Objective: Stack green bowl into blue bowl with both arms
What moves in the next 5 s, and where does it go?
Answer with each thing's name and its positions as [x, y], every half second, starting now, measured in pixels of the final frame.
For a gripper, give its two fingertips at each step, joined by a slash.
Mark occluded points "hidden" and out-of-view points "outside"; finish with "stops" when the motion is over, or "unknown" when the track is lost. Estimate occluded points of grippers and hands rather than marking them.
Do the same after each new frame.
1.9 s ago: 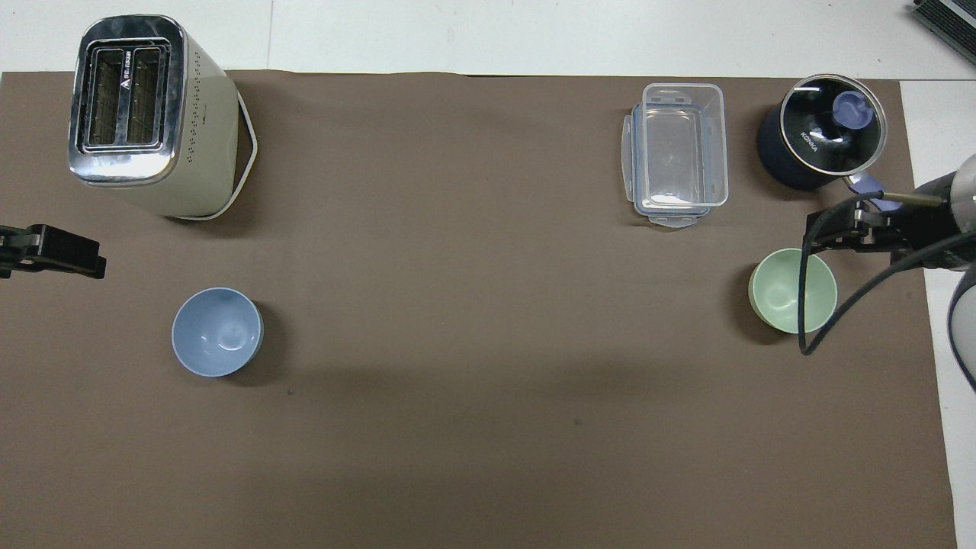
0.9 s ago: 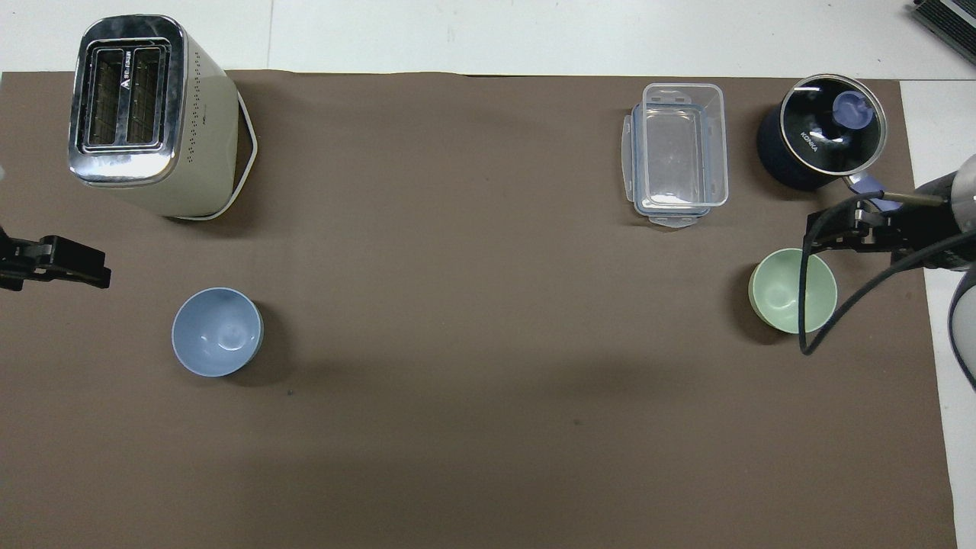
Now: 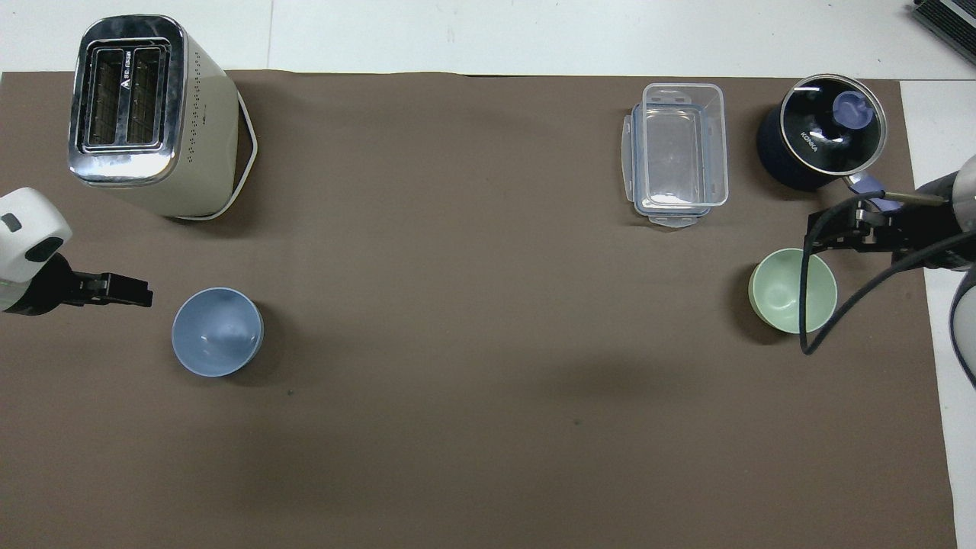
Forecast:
blue bowl: [217, 331] [217, 331] [217, 331] [217, 331] [225, 334] [199, 321] [213, 303] [331, 292] [434, 320] [477, 347] [474, 349]
robot's left gripper: [148, 300]/[85, 300] [191, 318]/[134, 319] [212, 335]/[158, 336] [210, 339]/[182, 339] [195, 336]/[191, 336] [167, 325]/[164, 325] [178, 311]/[175, 311] [295, 303]/[291, 304] [405, 328]/[401, 329] [443, 353]/[433, 354] [437, 311]/[385, 323]

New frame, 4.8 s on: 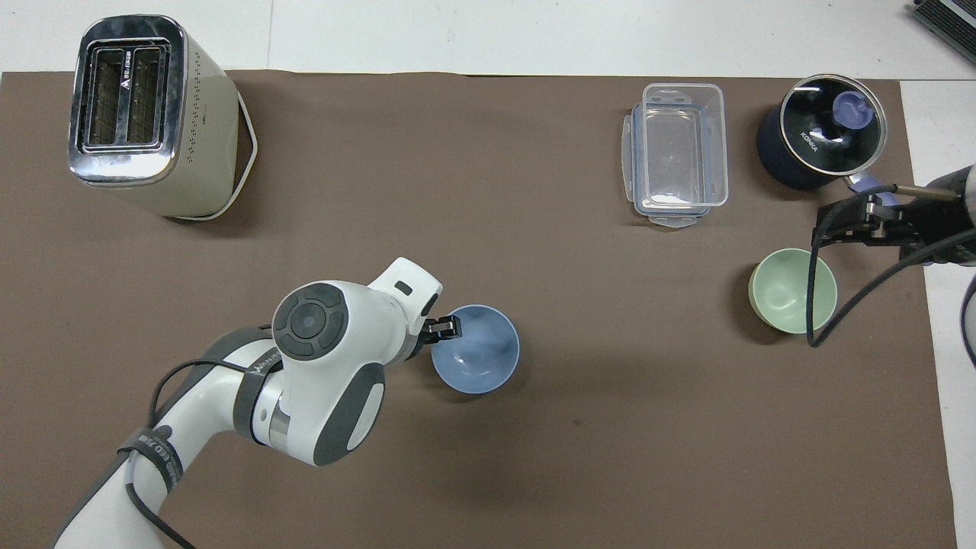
green bowl: [793, 291] [793, 291] [793, 291] [793, 291] [793, 291] [793, 291] [790, 287] [787, 283] [779, 279] [734, 284] [630, 304]
robot's left gripper: [446, 332]/[406, 339] [386, 277]/[333, 291] [264, 248]/[206, 254] [158, 237]/[90, 238] [105, 256]/[24, 255] [98, 263]/[14, 261] stops
robot's right gripper: [899, 256]/[817, 240] [906, 240]/[826, 227] [852, 236]/[786, 230] [866, 253]/[808, 253] [848, 278]/[794, 278] [844, 289]/[799, 290] [822, 290]/[818, 290] [825, 283]/[823, 284] [821, 277]/[818, 277] [780, 278]/[777, 278] [672, 297]/[669, 298]

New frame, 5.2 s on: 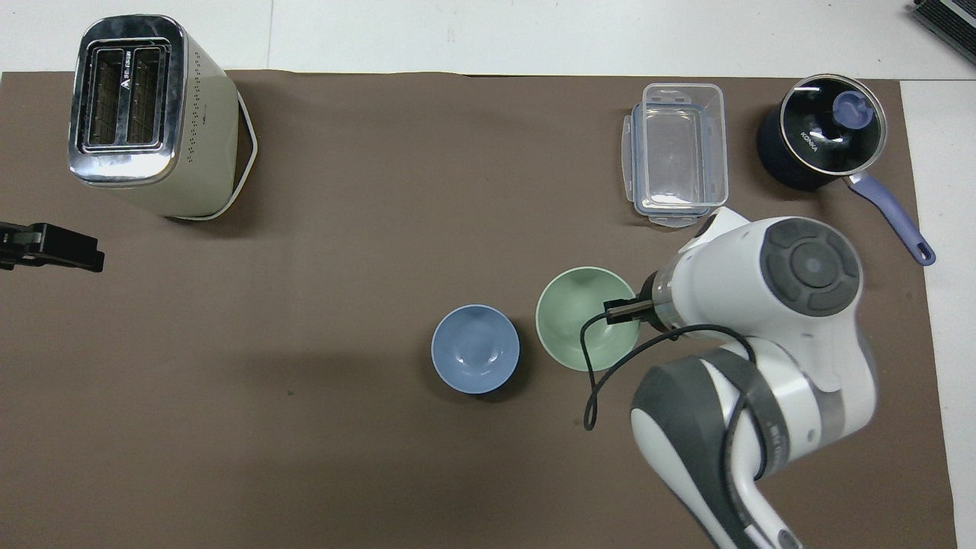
green bowl: [587, 319] [513, 335] [482, 343] [476, 345] stops
robot's right gripper: [632, 312]/[629, 313] [560, 328]/[557, 329] [530, 339]/[527, 339] [521, 339]/[519, 339] [523, 338]/[515, 339] [546, 330]/[504, 332] [635, 302]/[573, 295] [790, 245]/[721, 232] [891, 243]/[808, 229] [898, 245]/[813, 231] [895, 253]/[811, 240]

